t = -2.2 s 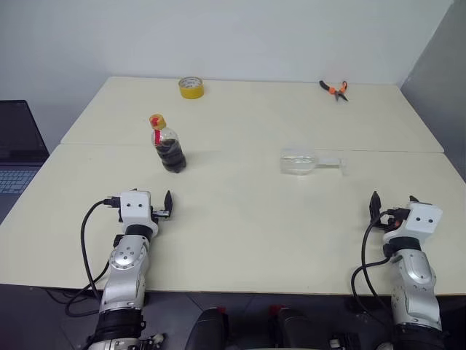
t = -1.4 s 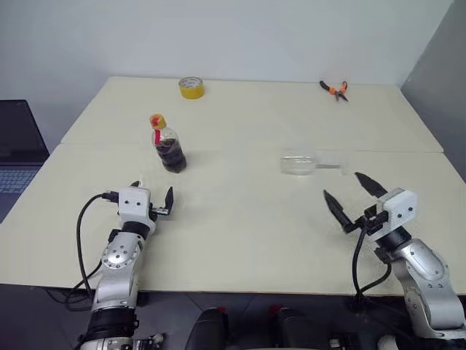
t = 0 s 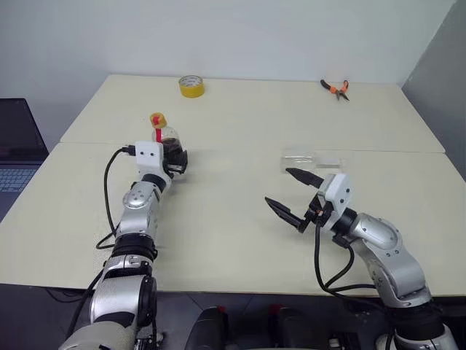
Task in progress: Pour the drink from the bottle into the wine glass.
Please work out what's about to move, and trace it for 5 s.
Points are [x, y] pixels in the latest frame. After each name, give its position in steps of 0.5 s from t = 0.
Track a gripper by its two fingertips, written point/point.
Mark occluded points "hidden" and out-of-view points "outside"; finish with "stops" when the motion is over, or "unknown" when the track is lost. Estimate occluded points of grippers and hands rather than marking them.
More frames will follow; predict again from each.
plastic drink bottle: [168, 147] [174, 151] [187, 158] [224, 176] [253, 189] [260, 198] [262, 202] [263, 203] [263, 202] [264, 206] [264, 208]
yellow bottle cap: [157, 121] [164, 124] [178, 132] [221, 149] [256, 163] [264, 171] [267, 175] [270, 177] [270, 175] [273, 180] [275, 183]
left gripper: [154, 148]/[186, 150] [165, 148]/[192, 151] [179, 152]/[201, 156] [219, 170]/[238, 176] [251, 184]/[267, 193] [264, 192]/[276, 207] [266, 195]/[278, 209] [267, 197]/[279, 210] [267, 198]/[277, 208] [267, 201]/[277, 210] [268, 203]/[277, 212]
right gripper: [264, 197]/[285, 169] [266, 196]/[287, 169] [271, 194]/[294, 167] [268, 181]/[293, 155] [262, 175]/[287, 150] [268, 195]/[287, 165] [261, 188]/[278, 165] [258, 184]/[272, 165] [262, 182]/[268, 167] [268, 192]/[273, 164] [260, 190]/[277, 160]

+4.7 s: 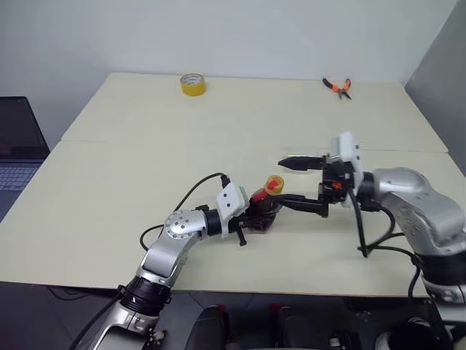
right gripper: [271, 198]/[278, 163] [253, 185]/[277, 159] [260, 180]/[273, 165] [263, 180]/[272, 169] [263, 184]/[272, 154] [269, 202]/[278, 163] [266, 184]/[286, 156] [274, 183]/[297, 160] [272, 187]/[295, 161] [267, 176]/[291, 155] [287, 197]/[308, 173]

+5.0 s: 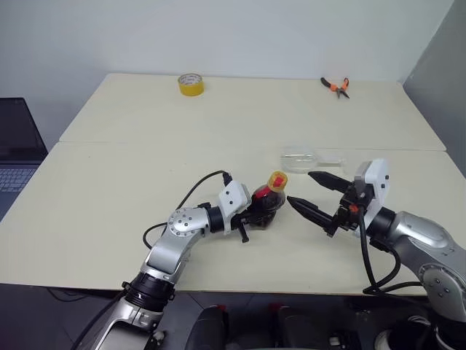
plastic drink bottle: [267, 203] [267, 203] [267, 203] [267, 203] [267, 203] [268, 202] [267, 200] [262, 188] [260, 186] [220, 158] [187, 149]
yellow bottle cap: [278, 180] [279, 179] [278, 179] [279, 179] [280, 177] [280, 171] [317, 178] [349, 219] [344, 225] hidden hidden
left gripper: [268, 201]/[277, 210] [268, 201]/[277, 210] [268, 201]/[277, 210] [268, 201]/[277, 210] [268, 201]/[277, 210] [269, 199]/[278, 209] [267, 197]/[277, 206] [261, 184]/[272, 194] [259, 182]/[271, 192] [216, 157]/[229, 163] [181, 150]/[195, 152]
right gripper: [287, 197]/[308, 173] [269, 183]/[293, 159] [275, 183]/[300, 161] [269, 184]/[292, 164] [266, 178]/[282, 165] [268, 170]/[277, 162] [304, 176]/[315, 170] [337, 216]/[348, 211] [325, 225]/[349, 214] [288, 204]/[312, 179] [260, 197]/[281, 168]

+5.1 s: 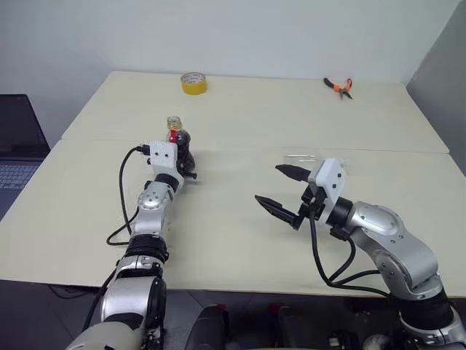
plastic drink bottle: [180, 147] [178, 148] [176, 149] [173, 150] stops
clear wine glass: [311, 162] [311, 162] [311, 162] [311, 162] [311, 162] [308, 157] [309, 131] [268, 145] [253, 159] [258, 162] [263, 162]
left gripper: [174, 149]/[189, 150] [173, 163]/[194, 170] [172, 178]/[199, 189] [202, 173]/[226, 192] [227, 166]/[245, 191] [229, 164]/[248, 189] [215, 160]/[237, 184] [195, 169]/[214, 195] [190, 162]/[208, 192] [195, 162]/[212, 191] [195, 161]/[213, 190]
right gripper: [255, 195]/[275, 166] [277, 190]/[299, 162] [299, 184]/[324, 158] [314, 176]/[334, 149] [320, 169]/[333, 142] [325, 162]/[329, 152] [329, 140]/[333, 131] [266, 164]/[274, 161] [249, 179]/[259, 176] [248, 186]/[262, 178] [244, 192]/[268, 176]

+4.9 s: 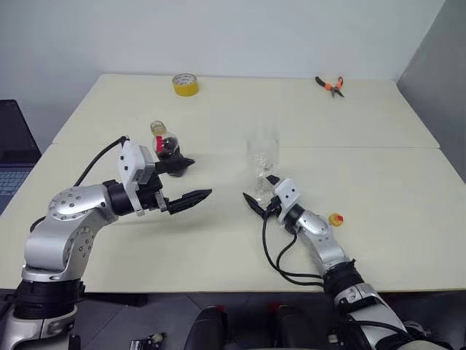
plastic drink bottle: [170, 150] [170, 150] [170, 150] [170, 150] [173, 149] [175, 149] [180, 145] [196, 133] [212, 122] [225, 117] [233, 114]
left gripper: [195, 161]/[213, 190] [196, 161]/[213, 190] [196, 161]/[214, 188] [166, 176]/[195, 190] [139, 168]/[174, 172] [152, 151]/[183, 149] [169, 145]/[188, 147] [186, 132]/[204, 136] [204, 120]/[219, 125] [218, 112]/[229, 120] [227, 106]/[235, 113]
right gripper: [242, 192]/[267, 177] [254, 189]/[276, 171] [257, 193]/[279, 174] [272, 217]/[292, 191] [266, 223]/[284, 190] [262, 217]/[279, 183] [260, 217]/[280, 182] [262, 214]/[283, 180] [264, 210]/[286, 178] [265, 205]/[289, 175] [265, 201]/[290, 171]

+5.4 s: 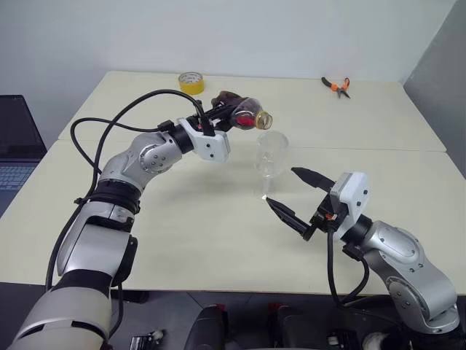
plastic drink bottle: [239, 112] [240, 108] [240, 106] [242, 107] [243, 106] [241, 101] [241, 101] [230, 99] [217, 97] [181, 124] [163, 146]
left gripper: [234, 101]/[239, 107] [234, 98]/[240, 104] [235, 96]/[241, 102] [237, 98]/[243, 104] [237, 96]/[243, 102] [235, 92]/[241, 97] [235, 92]/[241, 97] [224, 93]/[232, 99] [209, 94]/[221, 102] [173, 123]/[188, 125] [156, 145]/[172, 145]
right gripper: [266, 198]/[291, 168] [266, 197]/[291, 168] [266, 196]/[291, 167] [269, 185]/[296, 157] [270, 181]/[299, 154] [270, 183]/[299, 156] [270, 183]/[299, 156] [267, 188]/[294, 159] [263, 194]/[289, 163] [258, 213]/[279, 178] [256, 224]/[274, 187]

